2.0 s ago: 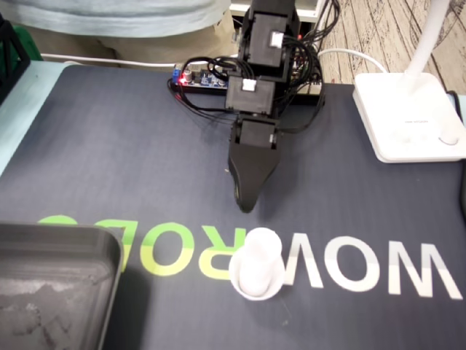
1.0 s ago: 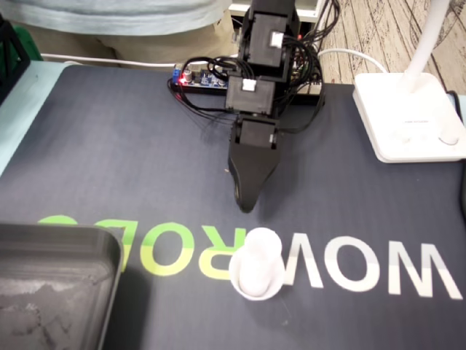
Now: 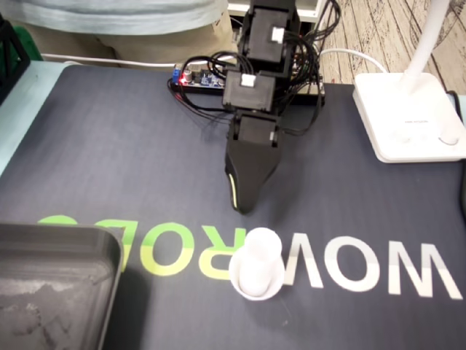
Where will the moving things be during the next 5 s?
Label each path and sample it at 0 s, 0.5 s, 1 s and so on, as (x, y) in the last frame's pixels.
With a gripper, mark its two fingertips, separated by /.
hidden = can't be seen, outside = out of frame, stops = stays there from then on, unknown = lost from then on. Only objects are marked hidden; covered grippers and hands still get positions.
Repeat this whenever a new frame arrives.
black robot gripper: (238, 211)/(245, 212) (230, 211)/(248, 205) (209, 190)/(275, 168) (217, 212)/(286, 199) (225, 235)/(298, 230) (226, 255)/(299, 256) (227, 277)/(299, 279) (231, 290)/(300, 293) (233, 295)/(293, 298) (239, 296)/(280, 299) (243, 297)/(276, 300)

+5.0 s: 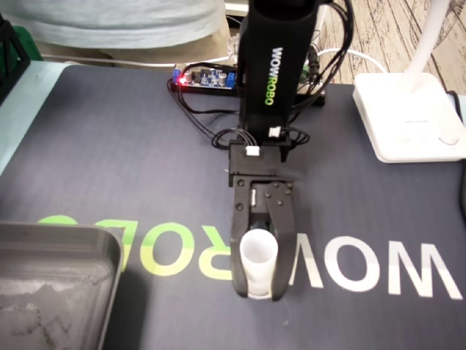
white plastic tube: (259, 262) (245, 246) (125, 232) hidden hidden hidden (155, 260) (272, 226) (268, 246) (265, 257) (261, 268)
black robot gripper: (243, 297)/(276, 300) (222, 282)/(263, 287) (69, 276)/(93, 281) outside outside outside (108, 276)/(119, 281) (257, 265)/(299, 266) (247, 277)/(285, 281) (243, 292)/(294, 296) (240, 308)/(303, 311)

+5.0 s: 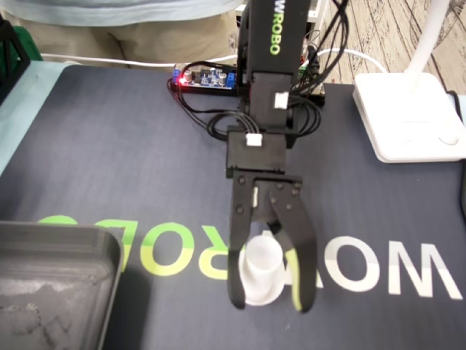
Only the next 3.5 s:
black robot gripper: (240, 308)/(303, 311) (236, 234)/(310, 235) (235, 218)/(243, 215) (245, 211)/(247, 213) stops

